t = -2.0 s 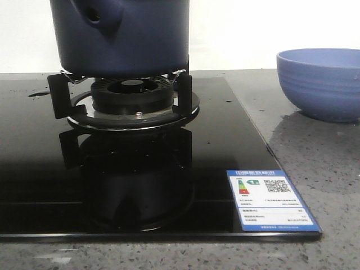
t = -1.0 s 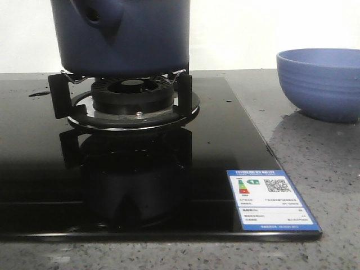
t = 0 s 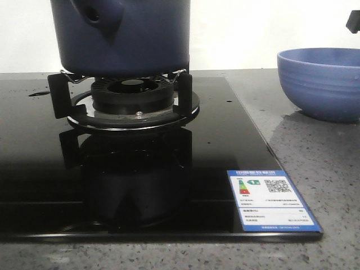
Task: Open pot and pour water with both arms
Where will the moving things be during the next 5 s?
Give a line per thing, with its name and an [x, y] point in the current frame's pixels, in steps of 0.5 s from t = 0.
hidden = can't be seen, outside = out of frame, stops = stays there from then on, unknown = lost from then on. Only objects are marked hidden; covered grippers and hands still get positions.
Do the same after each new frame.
light blue bowl: [327, 84] [325, 62] hidden hidden hidden hidden hidden hidden hidden hidden hidden

